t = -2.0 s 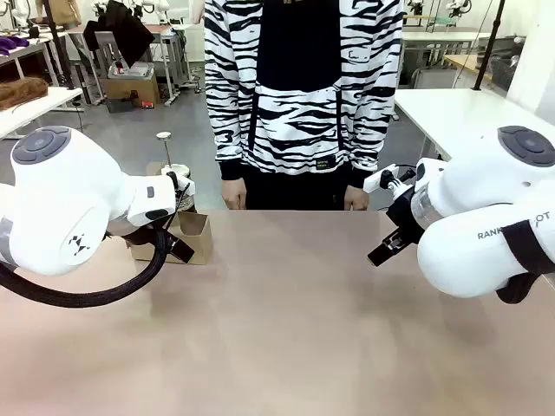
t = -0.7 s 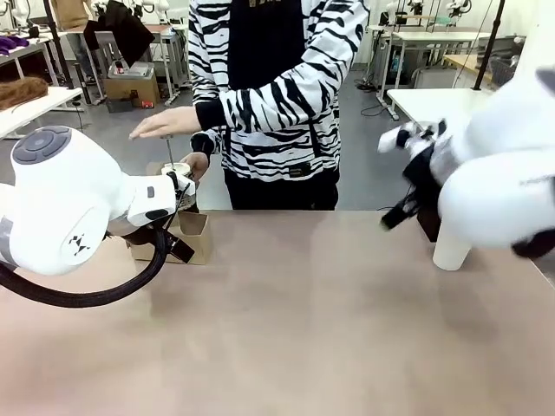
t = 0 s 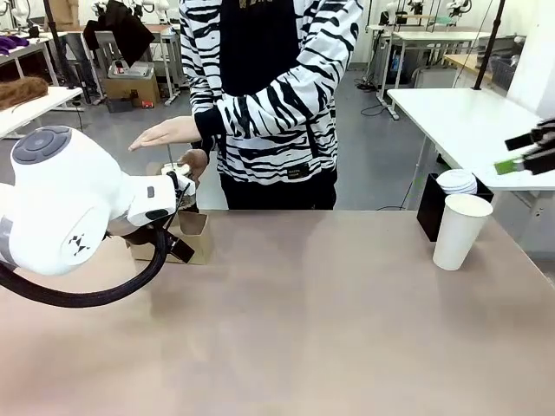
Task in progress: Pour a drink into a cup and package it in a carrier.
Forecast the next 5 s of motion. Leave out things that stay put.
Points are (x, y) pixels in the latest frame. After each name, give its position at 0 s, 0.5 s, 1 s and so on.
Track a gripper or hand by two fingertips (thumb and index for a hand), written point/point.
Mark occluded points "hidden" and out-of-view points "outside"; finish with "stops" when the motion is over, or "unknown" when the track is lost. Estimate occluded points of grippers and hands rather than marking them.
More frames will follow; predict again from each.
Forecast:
glass French press: (179, 192) (179, 192) (179, 192) (179, 192) (179, 192) (179, 192) (179, 192) (191, 164) (203, 136) (219, 105) (224, 106)
tall white paper cup: (460, 232) (460, 232) (460, 232) (460, 232) (460, 232) (459, 232) (456, 232) (454, 231) (452, 229) (452, 229) (451, 223)
hand on the left: (179, 162)/(186, 177) (178, 163)/(186, 177) (178, 163)/(186, 177) (178, 163)/(186, 177) (180, 163)/(186, 177) (180, 165)/(187, 178) (180, 166)/(187, 179) (187, 136)/(187, 149) (194, 105)/(186, 119) (205, 75)/(197, 88) (214, 76)/(206, 89)
hand on the right: (154, 143)/(129, 148) (155, 147)/(129, 153) (156, 153)/(130, 159) (158, 159)/(133, 165) (160, 163)/(135, 170) (163, 166)/(139, 171) (166, 168)/(147, 169) (176, 133)/(159, 140) (185, 97)/(172, 111) (200, 60)/(187, 73) (214, 63)/(199, 67)
robot's right gripper: (505, 147)/(494, 167) (507, 153)/(499, 172) (536, 170)/(534, 187) (538, 212)/(538, 230) (504, 220)/(501, 238) (501, 222)/(498, 240) (465, 226)/(458, 241) (458, 221)/(449, 235) (450, 220)/(441, 234) (447, 218)/(440, 230) (448, 216)/(440, 228)

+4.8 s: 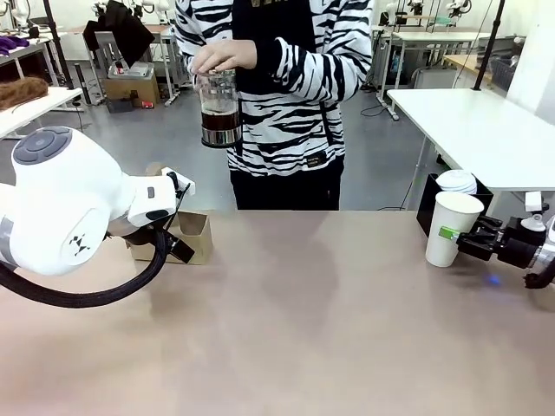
glass French press: (219, 107) (232, 104) (246, 108) (262, 114) (280, 126) (291, 140) (292, 148) (292, 149) (294, 148) (294, 149) (292, 152)
tall white paper cup: (452, 229) (450, 215) (379, 191) (337, 189) (327, 195) stops
hand on the left: (206, 77)/(199, 90) (225, 74)/(216, 88) (237, 79)/(230, 93) (250, 82)/(246, 98) (270, 92)/(267, 109) (288, 109)/(283, 122) (299, 118)/(292, 129) (305, 120)/(297, 129) (310, 119)/(302, 128) (304, 121)/(298, 130) (290, 124)/(286, 135)
hand on the right: (206, 62)/(193, 72) (227, 63)/(208, 60) (254, 66)/(237, 62) (277, 71)/(261, 67) (291, 79)/(289, 85) (302, 92)/(309, 109) (308, 100)/(319, 123) (310, 102)/(323, 127) (314, 102)/(327, 128) (309, 102)/(320, 126) (298, 101)/(306, 121)
robot's right gripper: (447, 218)/(440, 230) (444, 203)/(436, 215) (377, 172)/(366, 182) (328, 183)/(316, 191) stops

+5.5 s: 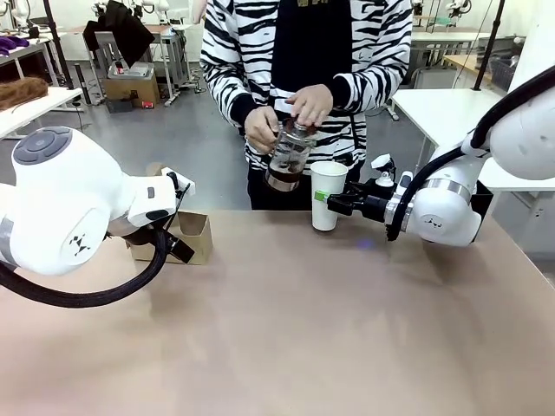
glass French press: (290, 155) (232, 171) (192, 191) (187, 192) stops
white plastic lid: hidden hidden hidden hidden hidden hidden hidden hidden (363, 118) (330, 165) (329, 168)
hand on the left: (277, 127)/(274, 140) (230, 135)/(221, 149) (194, 159)/(190, 170) (190, 160)/(190, 171) (202, 179)/(201, 188) (231, 207)/(224, 213) (256, 208)/(250, 217) (283, 212)/(282, 223) (310, 215)/(313, 229) stops
hand on the right: (287, 101)/(292, 116) (240, 127)/(223, 134) (196, 150)/(179, 159) (196, 147)/(178, 150) (256, 160)/(248, 162) (366, 175)/(376, 180) (388, 157)/(403, 164) (369, 136)/(385, 146) (350, 116)/(368, 128) (310, 162)/(321, 173) (309, 164)/(316, 177)

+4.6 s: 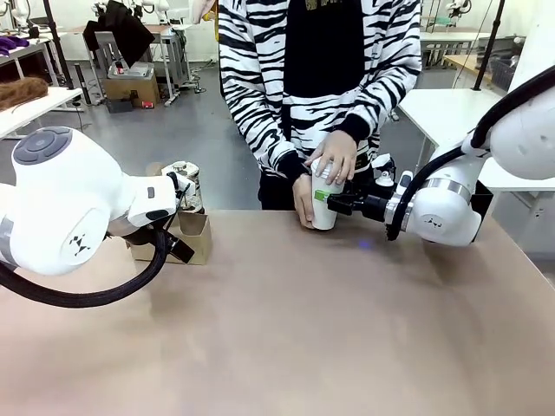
glass French press: (185, 192) (185, 192) (185, 192) (185, 192) (185, 192) (188, 191) (211, 182) (254, 168) (294, 155) (338, 124) (375, 98)
tall white paper cup: (328, 195) (328, 195) (328, 195) (328, 195) (328, 195) (328, 195) (328, 194) (335, 180) (368, 118) (395, 66) (409, 40)
white plastic lid: (329, 167) (330, 168) (330, 169) (330, 169) (330, 169) (330, 169) (331, 168) (338, 152) (373, 82) hidden hidden
hand on the left: (310, 218)/(312, 228) (310, 218)/(312, 228) (293, 201)/(295, 208) (238, 198)/(231, 204) (199, 175)/(197, 183) (190, 162)/(194, 172) (207, 148)/(210, 161) (242, 136)/(238, 154) (277, 133)/(278, 147) (323, 108)/(325, 118) (363, 85)/(366, 93)
hand on the right: (306, 164)/(317, 175) (310, 165)/(316, 178) (334, 149)/(346, 163) (357, 173)/(367, 181) (350, 185)/(356, 191) (350, 188)/(357, 194) (352, 185)/(359, 192) (352, 182)/(359, 188) outside outside outside
robot's right gripper: (327, 186)/(315, 194) (327, 186)/(316, 194) (327, 187)/(316, 195) (327, 187)/(316, 195) (327, 187)/(316, 195) (327, 187)/(316, 195) (327, 187)/(316, 195) (332, 175)/(320, 183) (364, 112)/(352, 118) (396, 45)/(384, 52) (407, 27)/(394, 33)

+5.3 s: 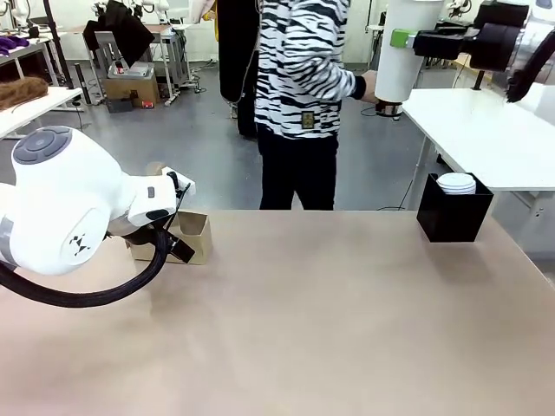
glass French press: (390, 90) (423, 80) (439, 75) (449, 72) (468, 85) (473, 90) (478, 96) stops
brown cardboard cup carrier: (169, 229) (169, 229) (169, 229) (169, 229) (169, 229) (169, 229) (169, 229) (169, 229) (168, 229) (167, 222) (190, 213)
white lidded paper cup: hidden hidden hidden (145, 218) (145, 218) (145, 218) (145, 218) (144, 218) (143, 217) (142, 211) (160, 200)
hand on the left: (382, 78)/(383, 87) outside (431, 69)/(436, 76) outside (460, 75)/(463, 82) (466, 80)/(468, 89) (471, 85)/(473, 96) (419, 107)/(416, 115) (340, 120)/(335, 126) (305, 120)/(298, 123) (270, 127)/(266, 130)
hand on the right: outside outside outside outside outside outside outside outside (376, 115)/(379, 119) (369, 119)/(372, 123) (344, 121)/(346, 125)
robot's left gripper: (190, 259)/(161, 240) (190, 259)/(161, 240) (188, 240)/(157, 222) (151, 171)/(111, 159) (175, 156)/(136, 151) (183, 161)/(145, 157) (170, 173)/(157, 172) (163, 176)/(161, 176) (159, 178)/(158, 178) (160, 175)/(159, 174) (170, 137)/(169, 137)

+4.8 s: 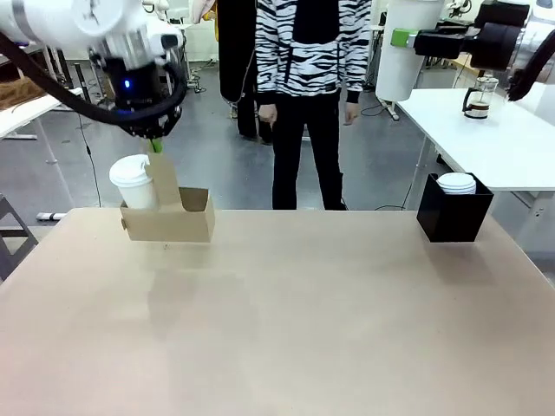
tall white paper cup: (407, 44) (407, 44) (407, 44) (407, 44) (407, 44) (407, 44) (388, 62) (333, 113) (325, 138) (319, 160) (307, 206)
white plastic lid: (418, 0) (418, 0) (418, 0) (418, 0) (418, 0) (418, 0) (397, 11) (338, 70) (331, 98) (327, 123) (316, 171)
brown cardboard cup carrier: (168, 205) (222, 223) (245, 245) (260, 268) (275, 291) stops
white lidded paper cup: (140, 192) (192, 212) (215, 234) (232, 258) (248, 281) stops
hand on the left: (274, 123)/(269, 124) (265, 134)/(261, 139) (253, 143)/(248, 148) (240, 151)/(235, 156) (227, 159)/(221, 163) (240, 168)/(234, 173) (244, 180)/(238, 185) (245, 197)/(240, 200) (238, 208)/(231, 214) (239, 210)/(232, 216) (246, 211)/(238, 218)
hand on the right: (346, 120)/(348, 125) (341, 122)/(343, 126) (336, 129)/(339, 133) (331, 137)/(334, 142) (326, 146)/(330, 151) (331, 153)/(336, 160) (349, 188)/(350, 194) (350, 192)/(351, 198) (347, 190)/(346, 195) (352, 203)/(351, 209) outside
robot's left gripper: (159, 149)/(159, 149) (210, 151)/(209, 151) (265, 198)/(264, 199) (275, 226)/(274, 226) (280, 236)/(279, 236) (299, 233)/(261, 232) (301, 214)/(248, 209) (178, 188)/(136, 165) (131, 200)/(101, 170) (112, 218)/(93, 181) (81, 207)/(74, 164)
robot's right gripper: (405, 30)/(393, 36) (405, 30)/(393, 36) (405, 30)/(393, 36) (405, 30)/(393, 36) (405, 30)/(393, 36) (405, 30)/(393, 36) (384, 50)/(375, 56) (325, 99)/(325, 115) (316, 120)/(320, 140) (306, 148)/(317, 169) (289, 197)/(310, 221)

